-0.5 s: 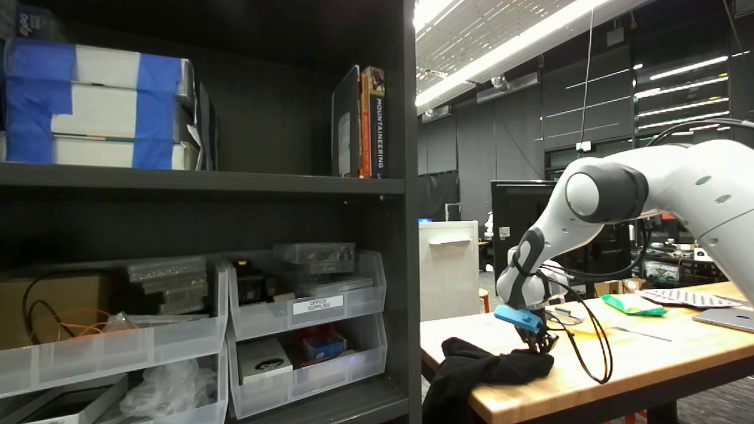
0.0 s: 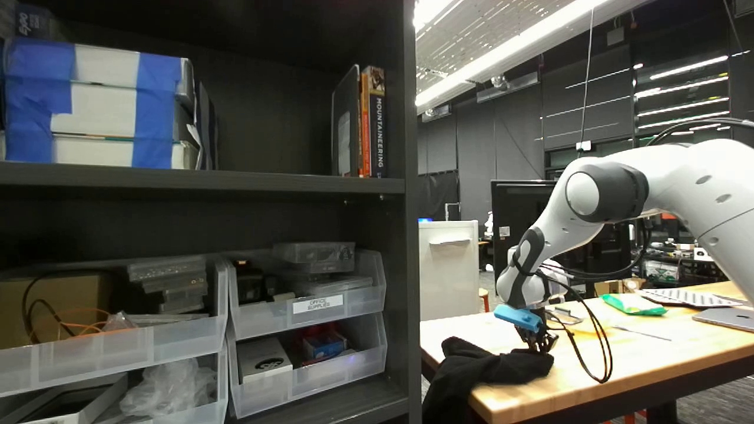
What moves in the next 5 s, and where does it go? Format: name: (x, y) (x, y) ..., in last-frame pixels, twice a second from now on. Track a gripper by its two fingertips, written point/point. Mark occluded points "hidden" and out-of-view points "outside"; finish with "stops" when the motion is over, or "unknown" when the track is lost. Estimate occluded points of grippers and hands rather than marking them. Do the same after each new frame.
black cloth: (476, 377) (476, 377) (476, 377) (476, 377) (477, 370) (493, 358) (512, 349) (513, 348) (498, 355) (491, 364) (491, 371)
robot gripper: (544, 357)/(534, 352) (545, 357)/(535, 353) (545, 357)/(535, 353) (544, 355)/(537, 353) (546, 341)/(542, 340) (569, 330)/(565, 329) (590, 334)/(587, 333) (565, 334)/(561, 333) (527, 335)/(523, 334) (516, 341)/(512, 340) (520, 348)/(516, 347)

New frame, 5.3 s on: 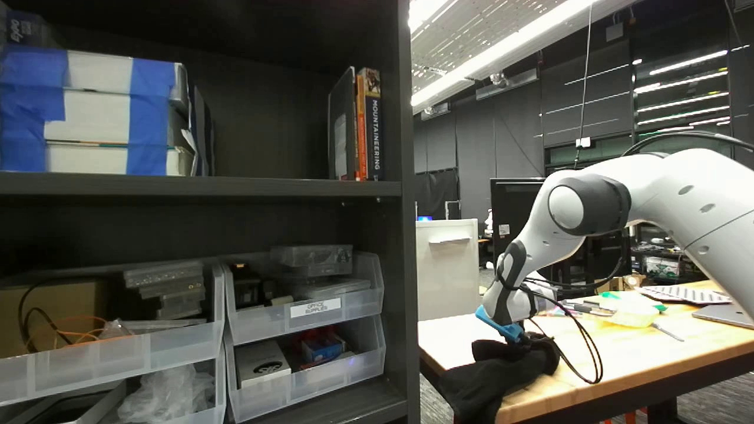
robot gripper: (522, 352)/(518, 351) (529, 347)/(526, 346) (536, 342)/(533, 341) (517, 343)/(513, 342) (524, 344)/(520, 343) (557, 345)/(554, 344) (578, 345)/(574, 343) (538, 341)/(535, 340) (498, 337)/(495, 336) (500, 340)/(496, 339) (510, 343)/(507, 342)

